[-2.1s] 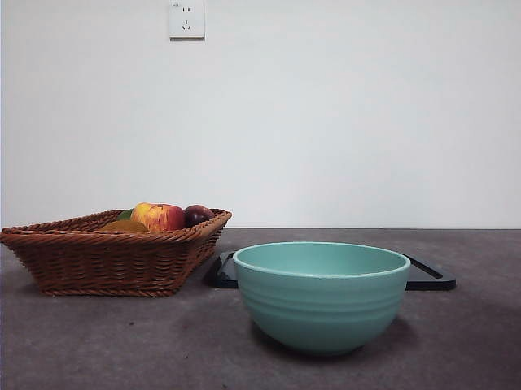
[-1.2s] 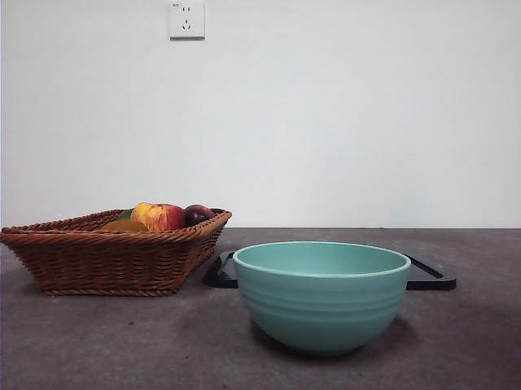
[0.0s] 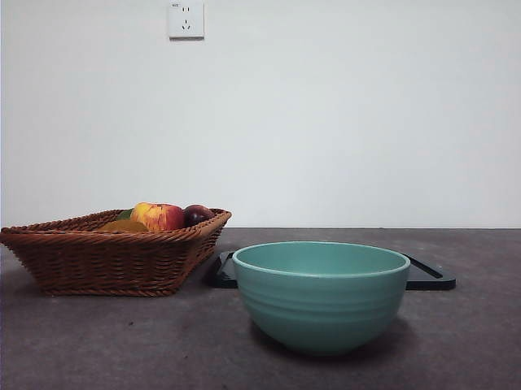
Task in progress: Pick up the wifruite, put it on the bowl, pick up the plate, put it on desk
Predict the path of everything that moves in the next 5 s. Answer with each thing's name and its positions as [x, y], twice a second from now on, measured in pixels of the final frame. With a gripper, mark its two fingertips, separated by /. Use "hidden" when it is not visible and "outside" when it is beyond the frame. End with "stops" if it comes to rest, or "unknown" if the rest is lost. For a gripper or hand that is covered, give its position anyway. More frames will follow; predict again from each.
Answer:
brown kiwi fruit: [123, 241] [123, 241] [123, 241] [123, 241] [123, 241] [123, 241] [123, 241] [119, 236] [207, 89] [300, 208] [327, 287]
left gripper: outside outside outside outside [46, 71]/[107, 36] [82, 163]/[142, 149] [94, 240]/[153, 238] [99, 234]/[141, 235] [181, 84]/[239, 77] [277, 197]/[338, 203] [302, 277]/[359, 283]

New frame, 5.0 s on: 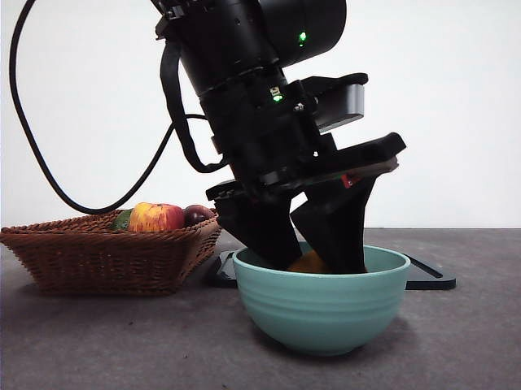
brown kiwi fruit: [326, 287] [334, 295] [336, 297] [336, 297] [336, 297] [336, 297] [336, 297] [336, 297] hidden hidden [315, 245]
teal ribbed bowl: [322, 297] [322, 297] [322, 297] [322, 297] [322, 297] [322, 297] [322, 297] [322, 297] [303, 256] [305, 202] [305, 243]
left gripper: [301, 278]/[358, 284] [310, 259]/[375, 262] [243, 133]/[302, 119] [101, 41]/[144, 25] [32, 32]/[65, 0] [22, 37]/[53, 0] stops
right gripper: outside outside outside outside outside [491, 32]/[519, 57] [409, 162]/[451, 183] [366, 253]/[389, 265] [346, 229]/[357, 236] [341, 179]/[350, 185] [337, 225]/[345, 228]

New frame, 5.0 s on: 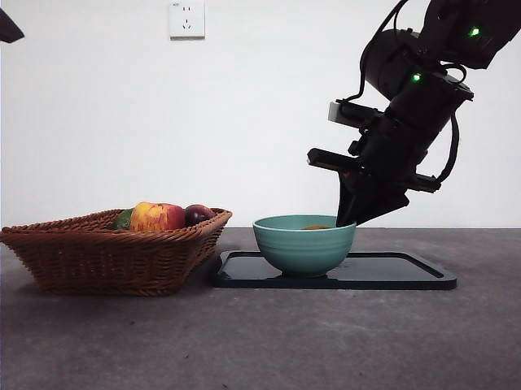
left gripper: [23, 37]/[53, 0] [23, 37]/[53, 0] [23, 37]/[53, 0] [24, 37]/[53, 0] [24, 37]/[53, 0] [52, 34]/[82, 0] [141, 70]/[174, 42] [261, 130]/[297, 110] [288, 196]/[322, 191] [299, 234]/[331, 236] [302, 239]/[334, 241]
right gripper: [337, 227]/[345, 230] [332, 186]/[354, 190] outside outside outside outside outside outside outside outside outside

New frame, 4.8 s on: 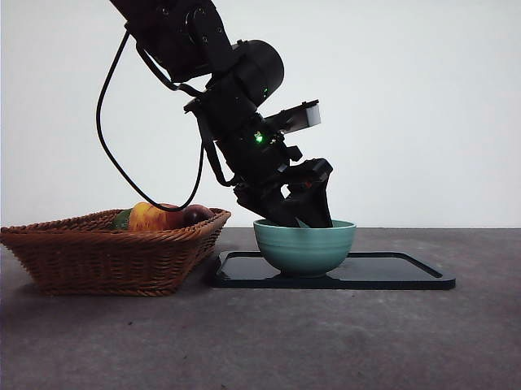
brown kiwi fruit: hidden hidden hidden [307, 233] [282, 71] hidden [94, 151] [118, 236] [125, 240] stops
left gripper: [300, 240]/[332, 241] [304, 239]/[336, 240] [295, 244]/[329, 245] [297, 234]/[336, 232] [269, 67]/[317, 61] outside [73, 148]/[130, 149] [97, 236]/[147, 235] [108, 226]/[163, 216] [111, 113]/[162, 75] [44, 62]/[79, 7]

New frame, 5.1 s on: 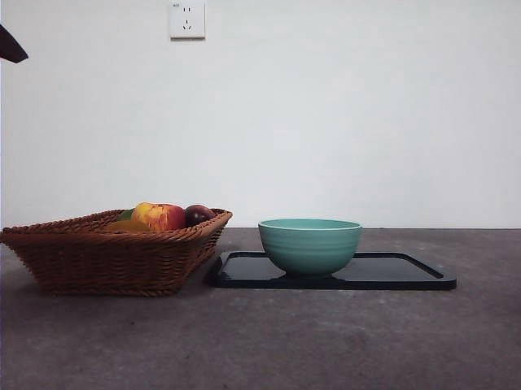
teal ribbed bowl: [309, 246] [309, 246] [309, 246] [309, 246] [313, 229] [327, 158] [341, 93] [331, 171] [319, 273] [314, 296] [313, 297]
right gripper: outside outside [370, 54]/[410, 77] [342, 174]/[377, 184] [341, 212]/[365, 218] [362, 135]/[375, 143] [384, 60]/[396, 72] [375, 136]/[388, 146] [363, 239]/[375, 245] [351, 244]/[386, 251] [388, 50]/[425, 80]

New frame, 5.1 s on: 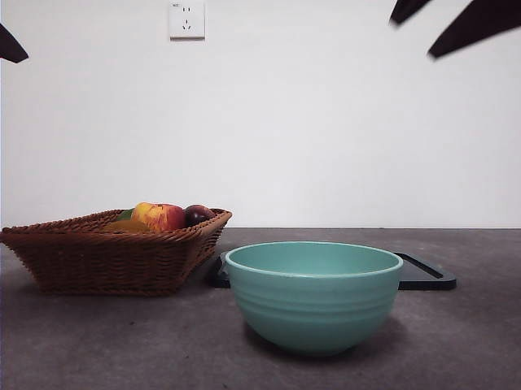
left gripper: [27, 58]/[57, 0] [27, 58]/[57, 0] [29, 52]/[55, 2] [37, 30]/[47, 10] [39, 25]/[45, 16] [41, 18]/[47, 10] [43, 9]/[50, 2] outside outside outside outside

